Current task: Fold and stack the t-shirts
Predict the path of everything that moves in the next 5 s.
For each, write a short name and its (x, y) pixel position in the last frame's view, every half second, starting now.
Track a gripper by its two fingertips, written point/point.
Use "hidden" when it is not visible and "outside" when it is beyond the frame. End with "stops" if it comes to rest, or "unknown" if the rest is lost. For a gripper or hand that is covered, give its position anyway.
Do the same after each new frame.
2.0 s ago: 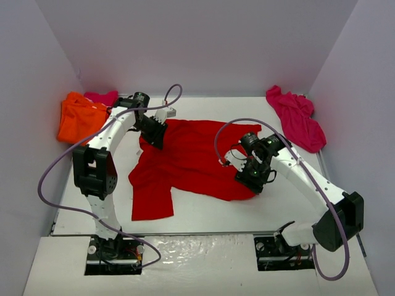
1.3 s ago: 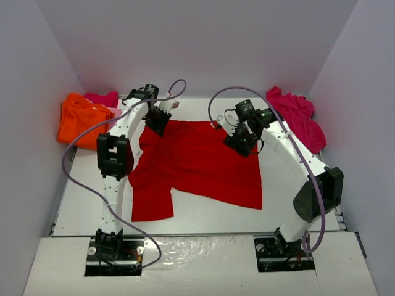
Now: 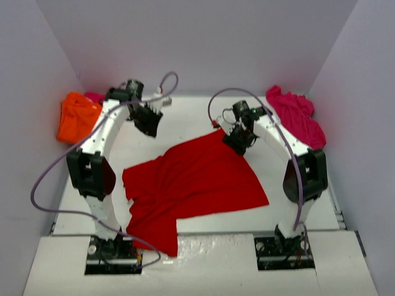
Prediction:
red t-shirt: (190, 187) (190, 187) (190, 187) (190, 187) (186, 178) (186, 178) (195, 181) (202, 181) stops
robot's left gripper: (155, 138)/(156, 139) (148, 159)/(150, 160) (146, 164)/(148, 165) (147, 168)/(147, 168) (143, 128)/(143, 128) (154, 148)/(154, 148) (154, 188)/(154, 189) (156, 184)/(158, 189) (158, 159)/(161, 164) (167, 156)/(170, 160) (168, 159)/(171, 163)
robot's right gripper: (241, 156)/(244, 149) (230, 148)/(232, 142) (222, 155)/(225, 150) (225, 156)/(228, 150) (228, 152)/(230, 148) (230, 149)/(231, 146) (235, 147)/(238, 144) (245, 147)/(249, 143) (246, 139)/(251, 135) (251, 131)/(256, 127) (251, 134)/(256, 129)

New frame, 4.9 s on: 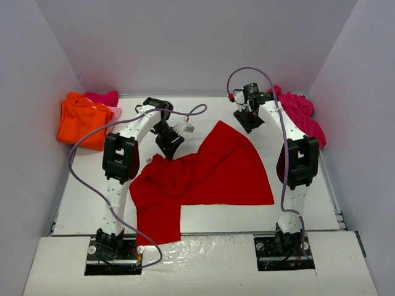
red t-shirt: (202, 180) (202, 180) (202, 178) (201, 176) (200, 182) (200, 187) stops
robot's left gripper: (168, 158)/(171, 161) (168, 162)/(170, 165) (167, 161)/(167, 161) (165, 151)/(165, 151) (162, 153)/(162, 153) (159, 163)/(159, 163) (160, 173)/(160, 173) (159, 170)/(160, 173) (159, 174)/(159, 174) (157, 169)/(157, 169) (152, 151)/(152, 151)
robot's right gripper: (251, 134)/(256, 129) (251, 134)/(256, 129) (251, 134)/(256, 129) (235, 136)/(238, 132) (237, 146)/(240, 144) (252, 170)/(257, 164) (252, 156)/(257, 149) (253, 156)/(258, 149) (253, 156)/(259, 148) (254, 156)/(259, 149) (253, 151)/(259, 143)

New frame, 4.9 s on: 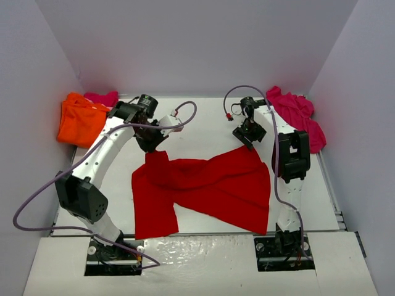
red t-shirt: (201, 189) (200, 187) (200, 187) (191, 147) (184, 115) (172, 123) (195, 141) (218, 163) stops
robot's left gripper: (152, 153)/(152, 153) (148, 142)/(148, 142) (147, 140)/(147, 140) (103, 86)/(103, 86) (73, 77)/(73, 77) (11, 87)/(11, 87) (91, 42)/(91, 42) (128, 86)/(128, 86) (143, 93)/(147, 96) (175, 134)/(177, 137) (176, 143)/(176, 143)
robot's right gripper: (253, 151)/(259, 144) (246, 150)/(253, 143) (248, 150)/(248, 150) (265, 104)/(265, 104) (277, 78)/(277, 78) (300, 73)/(300, 73) (279, 78)/(279, 78) (261, 106)/(261, 106) (257, 105)/(257, 105) (255, 115)/(267, 102) (271, 115)/(271, 115)

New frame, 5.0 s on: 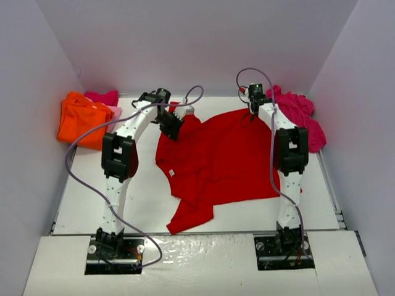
red t-shirt: (221, 163) (221, 163) (218, 163) (213, 163) (213, 162) (214, 162) (215, 163) (211, 162) (187, 155) stops
robot's left gripper: (177, 143)/(177, 143) (174, 150)/(174, 150) (161, 148)/(161, 148) (140, 139)/(140, 139) (152, 144)/(152, 144) (161, 146)/(161, 146) (165, 157)/(165, 157) (155, 156)/(155, 156) (136, 142)/(136, 142) (136, 143)/(139, 145) (137, 128)/(143, 132)
robot's right gripper: (271, 115)/(271, 114) (257, 132)/(257, 132) (255, 156)/(255, 156) (255, 163)/(255, 163) (253, 161)/(253, 161) (255, 158)/(255, 158) (260, 141)/(260, 141) (261, 148)/(261, 148) (253, 166)/(253, 166) (253, 172)/(253, 172) (251, 139)/(252, 138)

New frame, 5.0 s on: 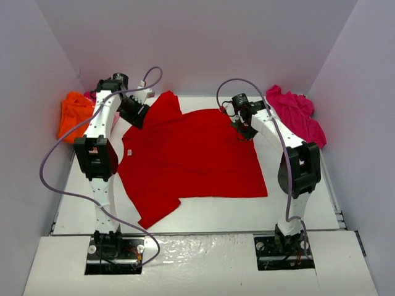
red t-shirt: (186, 155) (186, 155) (188, 163) (189, 168) (189, 168) (189, 168) (189, 168) (189, 171) (190, 175) stops
robot's left gripper: (136, 126)/(142, 130) (153, 149)/(156, 152) (151, 166)/(153, 168) (146, 186)/(147, 187) (152, 135)/(156, 139) (148, 130)/(154, 134) (148, 128)/(154, 132) (143, 153)/(144, 154) (138, 129)/(147, 135) (131, 124)/(142, 128) (120, 129)/(131, 132)
robot's right gripper: (252, 141)/(253, 140) (243, 152)/(243, 152) (247, 167)/(247, 167) (252, 178)/(252, 178) (243, 146)/(243, 145) (241, 140)/(245, 135) (237, 145)/(241, 141) (237, 153)/(241, 148) stops

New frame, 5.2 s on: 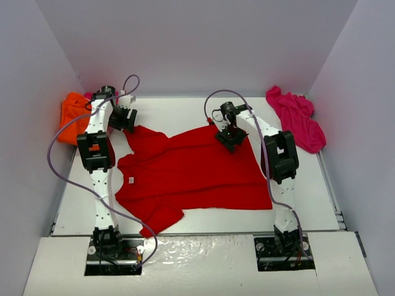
robot's left gripper: (122, 131)/(133, 133) (127, 132)/(134, 134) (129, 134)/(132, 135) (132, 137)/(132, 137) (132, 137)/(132, 137) (132, 138)/(132, 138) stops
robot's right gripper: (235, 154)/(240, 147) (234, 148)/(239, 141) (233, 136)/(239, 130) (238, 132)/(244, 126) (236, 144)/(242, 136) (233, 140)/(240, 133) (241, 133)/(249, 128) (235, 127)/(242, 123) (238, 122)/(245, 119) (236, 125)/(241, 121) (229, 129)/(229, 129)

